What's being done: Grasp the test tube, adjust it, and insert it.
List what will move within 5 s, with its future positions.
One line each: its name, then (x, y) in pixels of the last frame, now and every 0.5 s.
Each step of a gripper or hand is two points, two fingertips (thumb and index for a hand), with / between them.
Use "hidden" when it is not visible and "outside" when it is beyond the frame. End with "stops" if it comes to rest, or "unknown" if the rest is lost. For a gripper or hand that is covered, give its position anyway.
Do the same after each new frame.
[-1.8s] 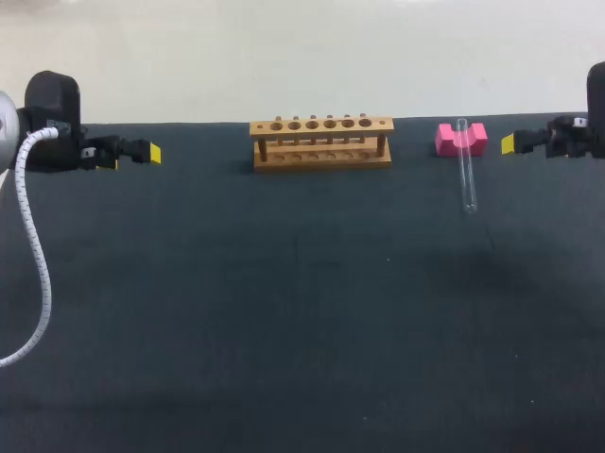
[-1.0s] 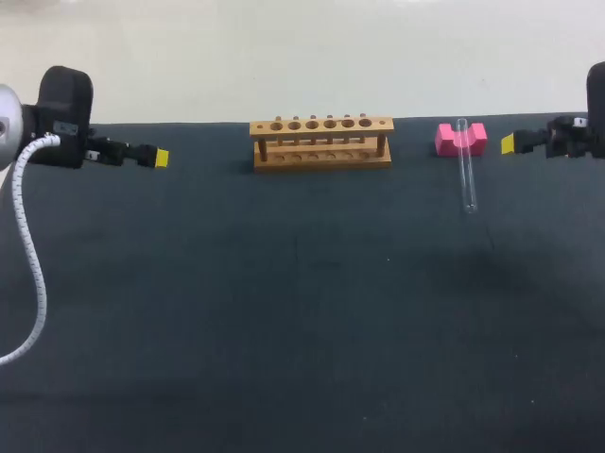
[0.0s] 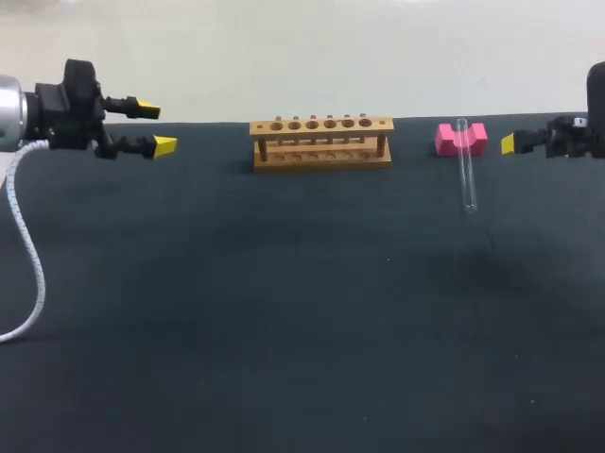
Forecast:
robot's left gripper: (156, 116)/(171, 147) (189, 123)/(199, 156) (197, 125)/(206, 158) stops
robot's right gripper: (505, 151)/(548, 154) (505, 151)/(547, 154) (505, 151)/(547, 154) (505, 151)/(548, 154) (498, 148)/(542, 149) (471, 147)/(517, 142) (450, 137)/(500, 136) (453, 150)/(506, 150) (451, 151)/(507, 149) (447, 147)/(503, 145) (436, 154)/(491, 151)

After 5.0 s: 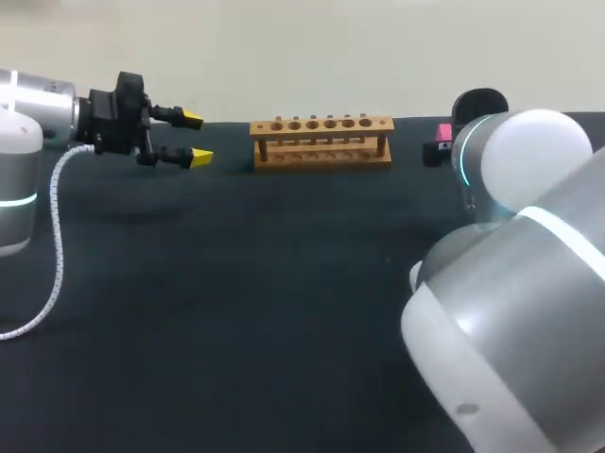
clear glass test tube: (466, 166) (466, 166) (466, 166) (466, 166) (466, 166) (466, 166) (466, 166) (469, 165) (465, 163) (440, 149) (404, 143)
robot's right gripper: (436, 154)/(491, 151) (439, 158)/(493, 153) (440, 159)/(492, 155) (440, 161)/(489, 159) (442, 163)/(489, 162) (446, 165)/(481, 164) (454, 166)/(476, 166) (460, 167)/(471, 167) (455, 160)/(467, 161) (432, 144)/(444, 146) (401, 147)/(413, 149)

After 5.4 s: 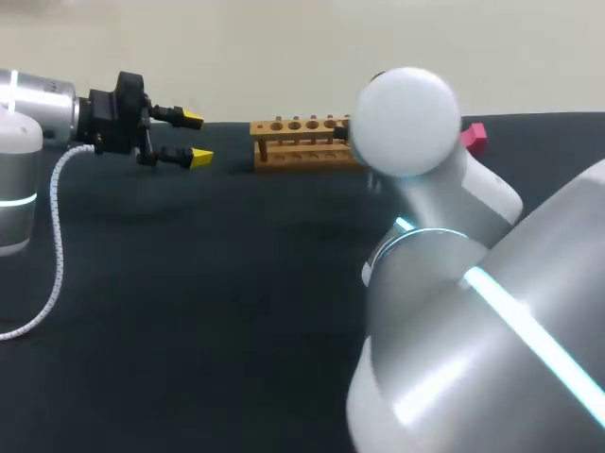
clear glass test tube: (373, 140) hidden hidden (339, 150) (341, 156) (341, 160) (340, 161) (343, 156) (346, 143) (350, 140) (356, 140)
robot's right gripper: (372, 143)/(385, 145) (346, 145)/(358, 147) (334, 148)/(346, 149) (337, 152)/(348, 153) (336, 156)/(348, 157) (334, 158)/(346, 159) (335, 163)/(347, 163) (337, 161)/(349, 162) (342, 148)/(354, 149) (346, 144)/(358, 145) (352, 139)/(365, 141)

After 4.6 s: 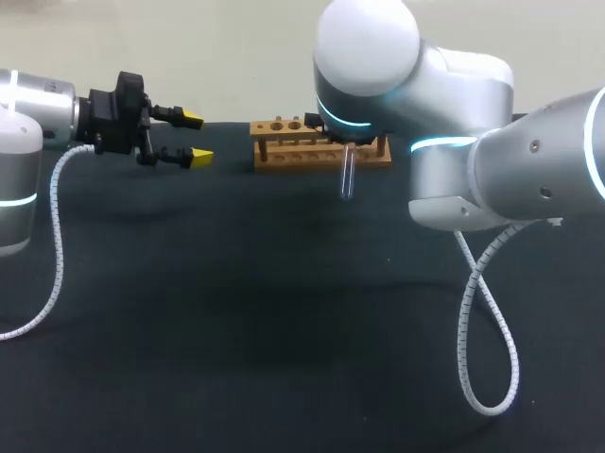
clear glass test tube: (351, 140) (358, 140) (367, 145) (372, 149) (371, 148) (369, 147) (366, 148) (353, 147) (343, 143) stops
human hand: outside (548, 0)/(525, 13) (467, 33)/(445, 47) (400, 61)/(380, 77) (396, 66)/(375, 83) (397, 67)/(374, 83) outside outside outside outside outside
robot's right gripper: (346, 141)/(359, 142) (354, 140)/(367, 141) (366, 140)/(380, 141) (368, 141)/(381, 142) (368, 142)/(381, 143) (368, 142)/(381, 142) (364, 143)/(378, 143) (343, 146)/(356, 145) (333, 147)/(345, 146) stops

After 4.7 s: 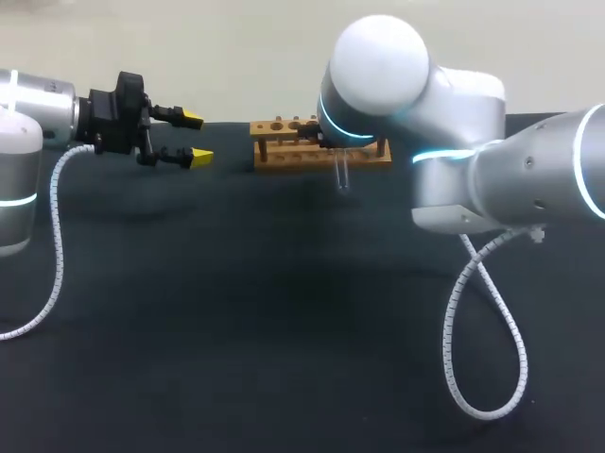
clear glass test tube: (338, 139) (338, 146) (338, 152) (338, 149) (342, 143) (349, 139) (354, 141) (353, 141) stops
robot's right gripper: (332, 146)/(344, 145) (332, 151)/(344, 150) (333, 158)/(344, 158) (333, 157)/(345, 157) (337, 146)/(350, 147) (346, 136)/(359, 138) (350, 134)/(363, 135) (350, 134)/(363, 136) (350, 135)/(363, 137) (350, 135)/(363, 137) (347, 131)/(361, 132)

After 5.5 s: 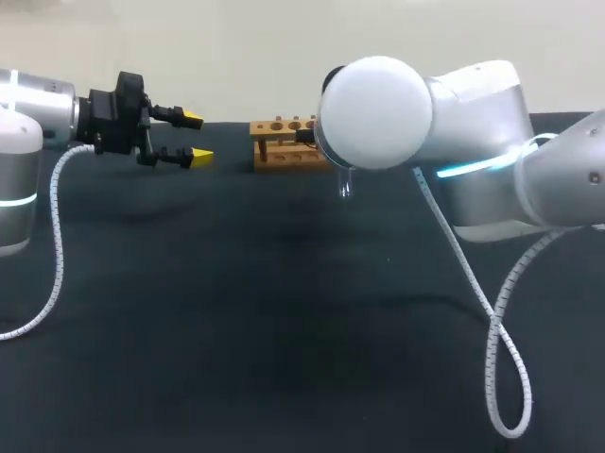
clear glass test tube: (341, 143) (338, 144) (335, 143) (335, 149) (336, 153) (337, 149) (339, 146) (344, 144) (348, 141) (345, 129) hidden
robot's right gripper: (336, 141)/(349, 141) (332, 147)/(344, 146) (329, 148)/(341, 147) (329, 153)/(341, 153) (330, 158)/(342, 158) (329, 156)/(341, 156) (332, 146)/(345, 147) (341, 140)/(354, 142) (345, 139)/(358, 141) (345, 111)/(358, 114) (351, 78)/(365, 80)

